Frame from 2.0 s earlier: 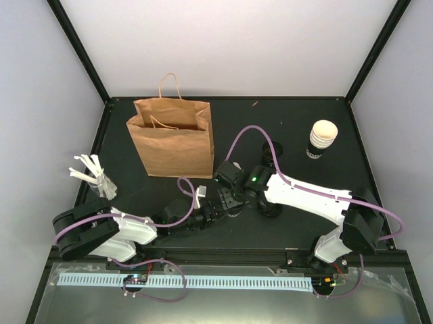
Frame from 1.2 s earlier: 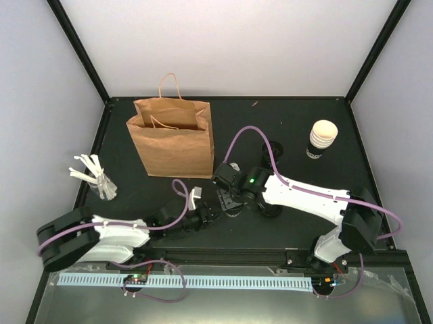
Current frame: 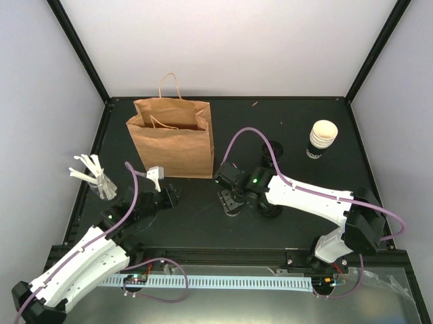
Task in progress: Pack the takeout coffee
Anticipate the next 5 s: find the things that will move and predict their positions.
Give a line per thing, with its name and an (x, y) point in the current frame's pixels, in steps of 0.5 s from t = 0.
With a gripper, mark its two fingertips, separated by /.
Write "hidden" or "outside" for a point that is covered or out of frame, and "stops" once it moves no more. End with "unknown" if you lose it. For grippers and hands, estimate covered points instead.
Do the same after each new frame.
brown paper bag: (173, 137) (173, 137) (173, 137) (173, 137) (173, 137) (173, 137) (174, 137) (180, 138) (193, 143) (202, 153) (208, 167)
black lidded coffee cup: (231, 206) (237, 205) (239, 207) (240, 201) (247, 187) (253, 180) (257, 179) (259, 165) (249, 138) (228, 134) (219, 159)
left gripper: (181, 188)/(180, 199) (171, 177)/(167, 191) (167, 168)/(162, 184) (166, 152)/(160, 168) (155, 122)/(152, 138) (142, 101)/(143, 114) (148, 108)/(148, 116) (150, 114)/(150, 121) (160, 123)/(159, 130) (168, 135)/(167, 140) (174, 152)/(173, 157)
right gripper: (224, 209)/(240, 203) (229, 210)/(246, 202) (231, 211)/(248, 204) (233, 209)/(249, 202) (238, 200)/(255, 193) (245, 193)/(261, 187) (248, 192)/(265, 186) (254, 179)/(268, 166) (251, 153)/(261, 128) (232, 149)/(241, 125) (221, 173)/(226, 150)

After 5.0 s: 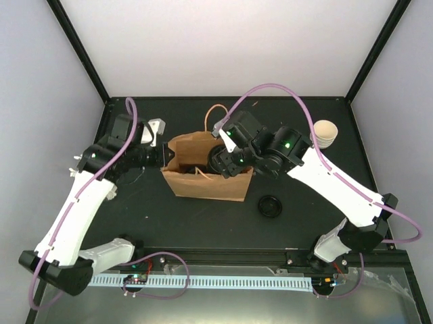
brown paper bag: (208, 167) (211, 179) (214, 192) (217, 200) (217, 199) (215, 197) (215, 192) (217, 192) (215, 191) stops
black lidded coffee cup: (219, 159) (225, 177) (229, 190) (233, 191) (232, 191) (232, 190) (232, 194) (231, 200) (227, 195) (222, 189) (221, 190)
black lidded coffee cup: (195, 173) hidden (198, 201) (199, 210) (199, 209) (199, 208) (197, 201) (195, 192) stops
left gripper: (174, 153)/(173, 157) (178, 155)/(173, 166) (187, 152)/(181, 167) (200, 163)/(197, 178) (203, 170)/(200, 179) (203, 171)/(197, 180) (201, 163)/(189, 180) (205, 166)/(193, 182) (192, 150)/(184, 162) (180, 135)/(175, 143) (191, 138)/(188, 142)
right gripper: (221, 173)/(226, 151) (227, 190)/(233, 168) (231, 203)/(236, 180) (235, 204)/(238, 181) (234, 204)/(237, 180) (234, 204)/(237, 180) (232, 206)/(238, 183) (226, 211)/(236, 190) (222, 206)/(234, 186) (218, 201)/(231, 182) (215, 202)/(229, 182)

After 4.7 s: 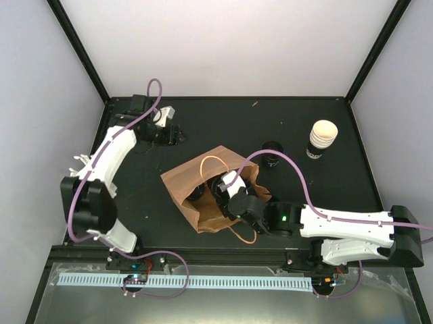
brown paper bag: (212, 189) (213, 191) (214, 192) (214, 194) (214, 195) (214, 196) (215, 197) (215, 198) (215, 197) (214, 195) (214, 190)
left gripper: (187, 136)/(184, 141) (195, 140)/(191, 143) (204, 142)/(199, 148) (206, 145)/(201, 150) (208, 148)/(202, 153) (209, 151)/(204, 155) (209, 152)/(203, 156) (209, 153)/(203, 157) (209, 153)/(203, 157) (209, 153)/(203, 157) (210, 149)/(204, 155)
right gripper: (216, 200)/(229, 180) (214, 204)/(228, 184) (213, 204)/(227, 186) (212, 202)/(226, 184) (211, 199)/(225, 182) (210, 197)/(225, 181) (209, 194)/(225, 180) (209, 192)/(226, 179) (209, 192)/(226, 178) (209, 191)/(226, 177) (212, 194)/(228, 178)

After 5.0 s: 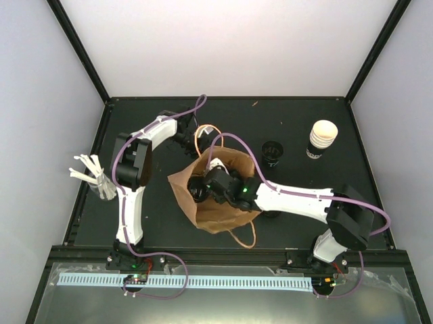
brown paper bag: (214, 190) (215, 177) (209, 169) (210, 167) (211, 166) (210, 165) (211, 163) (212, 162) (212, 158) (209, 149) (206, 142)
black lidded coffee cup: (198, 188) (207, 193) (204, 186) (203, 185) hidden hidden hidden hidden hidden hidden hidden
left gripper: (210, 148)/(204, 155) (206, 130)/(202, 136) (184, 113)/(182, 126) (175, 123)/(171, 137) (180, 125)/(174, 140) (194, 139)/(188, 145) (188, 138)/(183, 144) (186, 137)/(182, 142) (184, 133)/(180, 138) (182, 124)/(178, 130) (178, 118)/(175, 125)
right gripper: (212, 194)/(229, 178) (217, 193)/(232, 183) (213, 182)/(228, 175) (212, 179)/(229, 173) (214, 175)/(231, 170) (214, 172)/(231, 167) (213, 159)/(229, 160) (215, 141)/(227, 153) (222, 131)/(231, 151) (240, 139)/(247, 159) (255, 147)/(261, 168)

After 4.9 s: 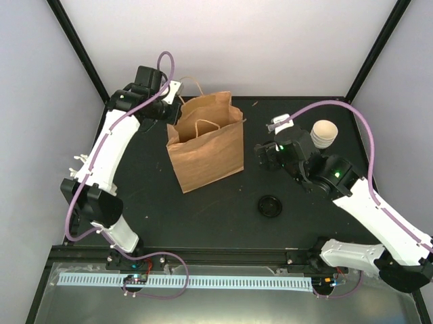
white wrapped straw: (90, 180) (90, 180) (90, 180) (90, 180) (90, 180) (90, 180) (90, 180) (90, 180) hidden hidden (133, 137)
white wrapped straw: (95, 173) (95, 173) (95, 173) (95, 173) (95, 173) (95, 173) (95, 173) (95, 173) hidden hidden (105, 130)
white wrapped straw: (99, 174) (99, 174) (99, 174) (99, 174) (99, 174) (99, 174) (99, 174) (99, 174) hidden hidden (110, 140)
left gripper: (180, 116)/(177, 123) (162, 130)/(161, 141) (144, 145)/(146, 159) (126, 159)/(131, 176) (124, 161)/(127, 177) (122, 163)/(123, 177) (122, 163)/(123, 177) (122, 166)/(122, 173) (119, 162)/(120, 167) (111, 139)/(113, 145) (104, 131)/(107, 136)
right gripper: (255, 146)/(260, 167) (258, 154)/(264, 174) (261, 162)/(267, 182) (264, 170)/(271, 190) (262, 172)/(270, 192) (260, 173)/(269, 194) (258, 173)/(269, 194) (258, 173)/(269, 194) (256, 173)/(267, 195) (254, 174)/(264, 196) (253, 173)/(263, 193)

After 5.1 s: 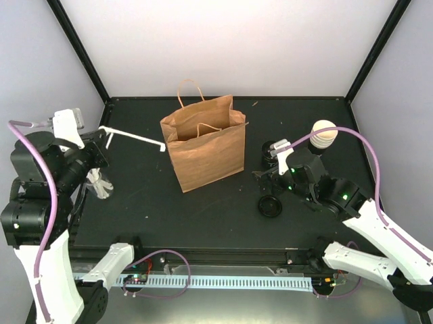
white wrapped straw: (133, 137) (128, 133) (124, 129) (136, 140) (146, 154) (150, 161) (150, 164) (151, 162) (159, 146) (166, 130) (170, 119)
white wrapped straw: (105, 130) (106, 118) (108, 106) (127, 105) (144, 107) (156, 111) (158, 112) (161, 109) (165, 100) (170, 91) (173, 84)
white wrapped straw: (110, 140) (121, 127) (133, 115) (164, 105) (191, 104) (204, 114) (210, 114) (226, 124) (244, 141) (261, 158) (273, 169)
left gripper: (102, 129)/(106, 134) (96, 125)/(100, 129) (90, 120)/(94, 125) (93, 130)/(98, 135) (96, 141)/(102, 148) (101, 143)/(108, 150) (102, 145)/(108, 152) (104, 143)/(110, 149) (120, 130)/(125, 135) (136, 117)/(141, 121) (147, 108)/(151, 111)
right gripper: (252, 172)/(262, 192) (252, 174)/(263, 195) (252, 175)/(263, 197) (238, 157)/(254, 159) (223, 135)/(240, 108) (205, 137)/(217, 110) (202, 126)/(213, 114) (216, 131)/(219, 127) (234, 149)/(236, 144) (253, 166)/(252, 161) (265, 178)/(263, 173)

